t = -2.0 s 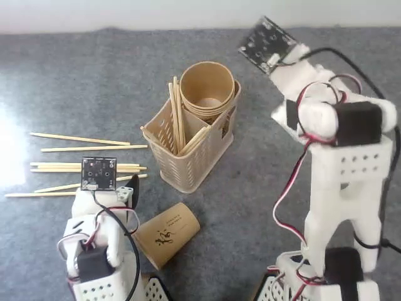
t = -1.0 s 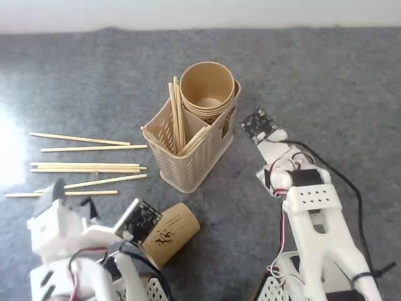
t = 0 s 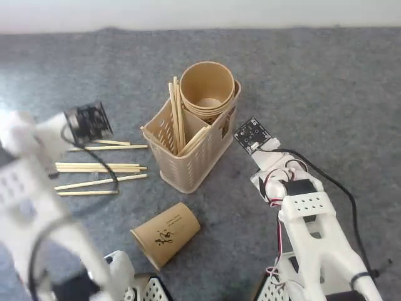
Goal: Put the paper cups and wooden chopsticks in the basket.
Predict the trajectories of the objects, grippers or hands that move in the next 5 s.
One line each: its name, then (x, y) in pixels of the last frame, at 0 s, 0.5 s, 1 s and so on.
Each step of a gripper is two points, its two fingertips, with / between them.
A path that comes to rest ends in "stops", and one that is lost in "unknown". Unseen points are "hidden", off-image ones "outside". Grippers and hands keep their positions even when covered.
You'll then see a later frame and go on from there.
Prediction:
wooden chopstick: (92, 167) (92, 167) (92, 167) (92, 167) (96, 163) (99, 163) (99, 165) (100, 168) (99, 174) (99, 178) (99, 179)
wooden chopstick: (85, 171) (85, 171) (85, 171) (85, 171) (90, 165) (92, 163) (92, 165) (92, 168) (93, 172) (93, 175) (91, 177)
left gripper: (34, 125)/(49, 164) (60, 132)/(73, 164) (71, 145)/(82, 174) (75, 150)/(84, 177) (84, 153)/(90, 170) (85, 156)/(90, 169) (80, 160)/(85, 173) (75, 164)/(80, 177) (78, 170)/(84, 184) (85, 175)/(91, 190) (93, 178)/(98, 192)

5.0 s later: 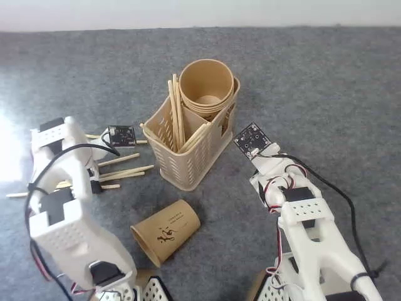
wooden chopstick: (88, 181) (84, 165) (79, 149) (95, 117) (117, 82) (145, 59) (175, 90) (171, 123) (164, 137) stops
left gripper: (93, 178)/(98, 192) (85, 162)/(89, 173) (76, 146)/(79, 153) (90, 108)/(94, 111) (109, 64)/(116, 64) (137, 41)/(146, 38) (169, 73)/(189, 73) (157, 94)/(181, 109) (128, 145)/(144, 170) (113, 193)/(127, 218) (122, 213)/(133, 239)

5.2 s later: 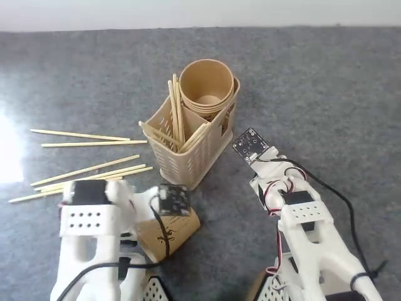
brown paper cup: (166, 232) (177, 227) (177, 204) (174, 177) (172, 150) (188, 111) (205, 71) (215, 59) (214, 67) (209, 78) (206, 84)
left gripper: (128, 216)/(138, 243) (152, 216)/(158, 234) (158, 192)/(162, 206) (159, 161)/(162, 173) (161, 130)/(163, 140) (171, 90)/(176, 93) (181, 50)/(190, 47) (189, 46)/(199, 46) (182, 43)/(203, 53) (166, 25)/(206, 45) (117, 51)/(158, 72)
right gripper: (257, 173)/(263, 168) (257, 173)/(263, 168) (257, 173)/(263, 168) (257, 173)/(263, 168) (257, 173)/(263, 168) (257, 173)/(263, 168) (257, 173)/(263, 168) (257, 173)/(263, 168) (257, 173)/(263, 168) (257, 173)/(263, 168) (263, 159)/(269, 154)

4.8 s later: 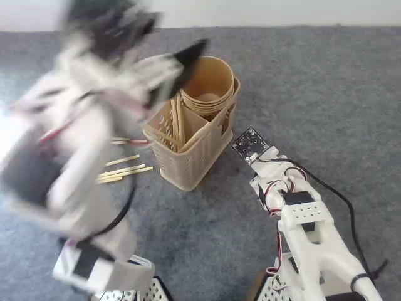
wooden chopstick: (96, 180) (96, 180) (96, 180) (96, 180) (96, 180) (96, 180) (93, 176) (70, 140) (51, 98) (86, 39) (172, 33)
wooden chopstick: (90, 177) (90, 177) (90, 177) (90, 177) (90, 177) (90, 179) (87, 175) (64, 138) (46, 96) (82, 35) (169, 29)
left gripper: (157, 14)/(207, 40) (58, 107)/(83, 119) outside outside outside outside outside outside outside outside outside
right gripper: (257, 173)/(263, 168) (273, 138)/(279, 133) (187, 191)/(190, 155) (130, 187)/(125, 164) (129, 181)/(124, 165) (127, 176)/(124, 167) (123, 171)/(121, 165) (108, 141)/(108, 136) (97, 112)/(98, 106) (129, 72)/(136, 65) (171, 45)/(185, 37)

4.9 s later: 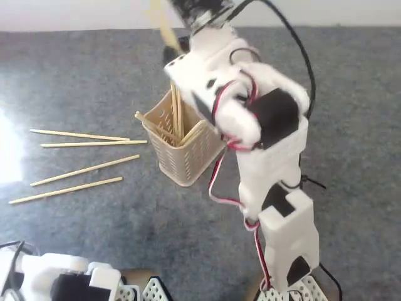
wooden chopstick: (168, 34) (188, 26) (201, 24) (189, 46) (175, 64) (147, 68) (141, 70) (140, 80) (139, 94) stops
wooden chopstick: (165, 30) (186, 22) (199, 21) (187, 43) (172, 61) (143, 65) (137, 67) (137, 85) (144, 108) (152, 105) (152, 105)
right gripper: (168, 48)/(182, 39) (184, 37)/(198, 29) (196, 35)/(210, 28) (191, 71)/(204, 63) (183, 97)/(195, 89) (168, 106)/(177, 97) (167, 111)/(176, 102) (166, 116)/(180, 102) (165, 120)/(184, 99) (186, 114)/(208, 92) (230, 119)/(243, 108)

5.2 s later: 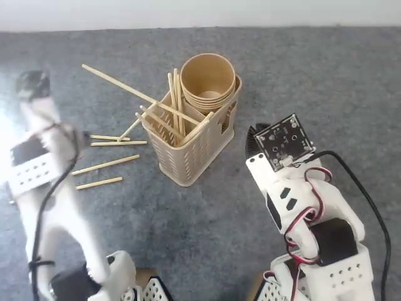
wooden chopstick: (140, 95) (140, 95) (154, 93) (207, 123) stops
wooden chopstick: (152, 105) (152, 105) (152, 105) (152, 105) (152, 105) (152, 105) hidden hidden hidden (165, 122) (165, 122)
left gripper: (56, 132)/(86, 134) (74, 100)/(102, 98) (108, 82)/(136, 80) (112, 78)/(140, 75) (63, 129)/(86, 136) (108, 140)/(129, 149) (115, 136)/(132, 143) (123, 132)/(135, 138) (117, 128)/(127, 133) (60, 127)/(72, 132) (19, 123)/(30, 125)
right gripper: (251, 126)/(258, 124) (245, 149)/(251, 144) (244, 149)/(251, 145) (243, 152)/(249, 148) (240, 156)/(246, 152) (239, 158)/(246, 154) (236, 164)/(242, 159) (233, 170)/(239, 165) (231, 174)/(237, 169) stops

